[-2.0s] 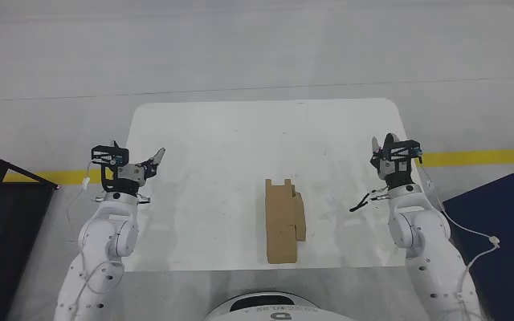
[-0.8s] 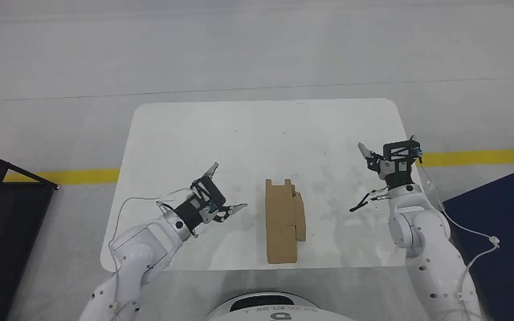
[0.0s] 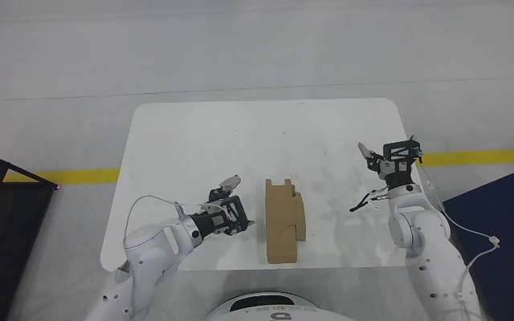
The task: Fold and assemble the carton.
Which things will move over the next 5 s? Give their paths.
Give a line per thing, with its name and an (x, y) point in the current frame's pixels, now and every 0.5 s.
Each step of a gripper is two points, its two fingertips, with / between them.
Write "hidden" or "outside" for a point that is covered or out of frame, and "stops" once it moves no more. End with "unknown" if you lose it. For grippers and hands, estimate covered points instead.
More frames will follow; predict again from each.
brown cardboard carton: (284, 221) (284, 221) (286, 208) (288, 195) (289, 189) (290, 187) (292, 182) (293, 180) (295, 178) (298, 177) (291, 201)
robot's left gripper: (235, 174)/(254, 223) (272, 209)/(273, 261) (283, 218)/(280, 268) (262, 186)/(274, 233) (260, 196)/(271, 243) (269, 186)/(276, 227) (273, 189)/(273, 209) (276, 179)/(271, 205) (279, 185)/(279, 185) (275, 183)/(275, 183) (252, 201)/(253, 202)

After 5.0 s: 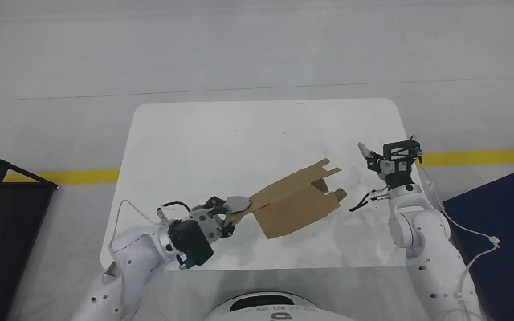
brown cardboard carton: (291, 201) (284, 202) (272, 181) (274, 177) (286, 194) (294, 207) (295, 207) (300, 208) (305, 210) (302, 206) (303, 203)
robot's left gripper: (252, 201)/(253, 202) (242, 200)/(242, 201) (233, 187)/(234, 187) (238, 182)/(239, 183) (256, 196)/(257, 197) (259, 201)/(259, 202) (261, 202)/(261, 202) (276, 207)/(276, 207) (274, 206)/(274, 206) (271, 202)/(271, 202) (272, 199)/(272, 200)
robot's right gripper: (356, 145)/(408, 136) (356, 145)/(408, 136) (356, 145)/(408, 136) (356, 145)/(408, 136) (356, 145)/(408, 136) (356, 145)/(408, 136) (341, 157)/(388, 135) (358, 184)/(393, 142) (357, 180)/(392, 133) (342, 191)/(373, 140) (339, 197)/(367, 146)

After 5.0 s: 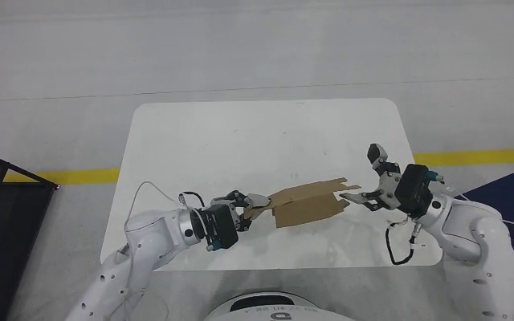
brown cardboard carton: (303, 203) (301, 205) (296, 209) (289, 216) (288, 217) (288, 219) (285, 214) (281, 212) (282, 210) (283, 208) (281, 205)
robot's left gripper: (272, 199)/(272, 200) (272, 201)/(272, 202) (270, 198)/(270, 199) (269, 197)/(269, 198) (268, 196)/(268, 197) (271, 200)/(272, 201) (272, 202)/(272, 203) (271, 202)/(271, 203) (267, 195)/(267, 196) (262, 190)/(262, 191) (264, 190)/(265, 191)
robot's right gripper: (339, 197)/(367, 146) (338, 188)/(370, 137) (326, 203)/(352, 149) (317, 219)/(335, 161) (315, 228)/(328, 167) (308, 231)/(318, 171) (299, 205)/(299, 202) (301, 204)/(301, 203) (312, 214)/(325, 166) (325, 220)/(341, 161) (305, 221)/(323, 161)

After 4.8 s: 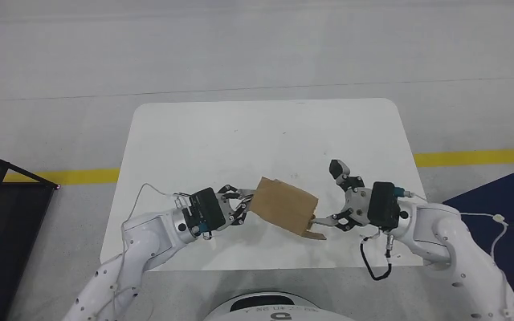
brown cardboard carton: (284, 207) (277, 200) (272, 194) (272, 189) (273, 191) (270, 191) (271, 189) (277, 188) (277, 189) (273, 190) (268, 189)
robot's left gripper: (264, 190)/(264, 191) (258, 183)/(258, 184) (255, 179)/(255, 180) (252, 175)/(253, 176) stops
robot's right gripper: (310, 224)/(327, 163) (319, 203)/(342, 151) (306, 204)/(331, 158) (301, 206)/(324, 157) (310, 197)/(336, 152) (297, 204)/(321, 158) (295, 204)/(320, 157) (306, 193)/(334, 151) (313, 189)/(341, 149) (299, 197)/(326, 154) (292, 201)/(318, 155)

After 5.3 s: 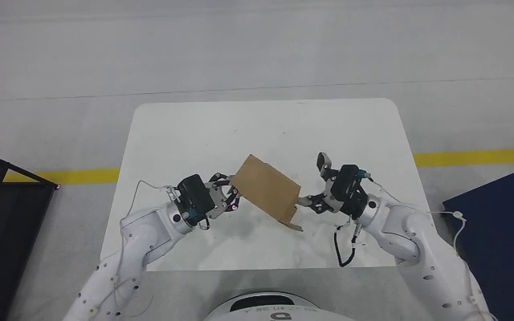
brown cardboard carton: (267, 190) (265, 189) (264, 187) (263, 186) (264, 183) (261, 174) (264, 182) (268, 185) (273, 185) (277, 184) (279, 184)
robot's left gripper: (254, 174)/(254, 175) (255, 174)/(255, 174) (250, 170)/(250, 171) (252, 171)/(252, 171) (253, 170)/(253, 171) (245, 165)/(245, 166) (252, 176)/(252, 176) (253, 170)/(253, 171) (260, 169)/(260, 169) (266, 173)/(267, 174) (269, 176)/(269, 177)
robot's right gripper: (287, 202)/(313, 156) (280, 205)/(306, 158) (286, 204)/(312, 157) (278, 205)/(304, 158) (274, 202)/(300, 155) (302, 194)/(328, 149) (329, 205)/(349, 153) (331, 210)/(345, 155) (328, 219)/(331, 160) (314, 226)/(316, 165) (308, 233)/(307, 171)

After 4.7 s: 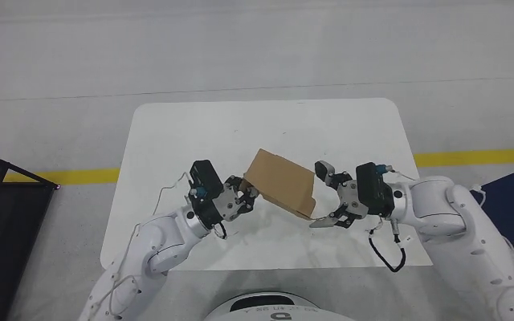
brown cardboard carton: (279, 184) (279, 183) (279, 183) (279, 182) (278, 177) (277, 175) (276, 174) (275, 173) (273, 171) (272, 168) (278, 170)
robot's left gripper: (268, 175)/(268, 175) (269, 177)/(270, 177) (270, 177)/(271, 177) (271, 174)/(271, 175) (269, 171)/(269, 171) (269, 168)/(269, 169) (267, 168)/(268, 168) (267, 169)/(268, 170) (266, 168)/(266, 169) (260, 162)/(260, 163) (264, 166)/(265, 167)
robot's right gripper: (310, 229)/(311, 168) (305, 231)/(304, 174) (303, 226)/(302, 178) (302, 219)/(302, 179) (301, 204)/(303, 171) (303, 205)/(310, 153) (298, 195)/(313, 146) (293, 189)/(315, 145) (290, 187)/(314, 144) (317, 176)/(342, 138) (302, 179)/(330, 136)

